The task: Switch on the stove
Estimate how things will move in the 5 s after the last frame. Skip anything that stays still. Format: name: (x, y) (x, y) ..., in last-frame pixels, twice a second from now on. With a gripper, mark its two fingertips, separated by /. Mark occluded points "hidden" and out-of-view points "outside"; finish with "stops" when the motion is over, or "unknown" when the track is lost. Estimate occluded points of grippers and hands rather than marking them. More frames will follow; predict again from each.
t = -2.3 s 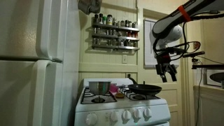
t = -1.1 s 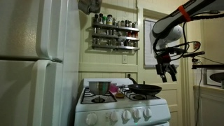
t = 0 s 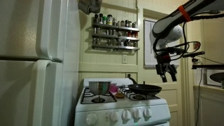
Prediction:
gripper: (175, 81)/(166, 83) (171, 82)/(161, 82) (147, 85)/(132, 85) (139, 88)/(123, 89) (129, 90)/(114, 91) (114, 96)/(108, 97) (108, 107)/(108, 107) (109, 107)/(109, 107) (111, 111)/(111, 111) (112, 115)/(112, 115) (110, 119)/(110, 119)

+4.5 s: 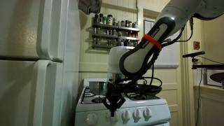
gripper: (112, 116)/(112, 116) (110, 119)/(110, 119) (111, 120)/(111, 120) (109, 120)/(109, 120) (107, 119)/(107, 119) (108, 119)/(107, 119) (107, 118)/(107, 118) (107, 119)/(107, 119) outside (136, 102)/(130, 104) (161, 62)/(151, 64)

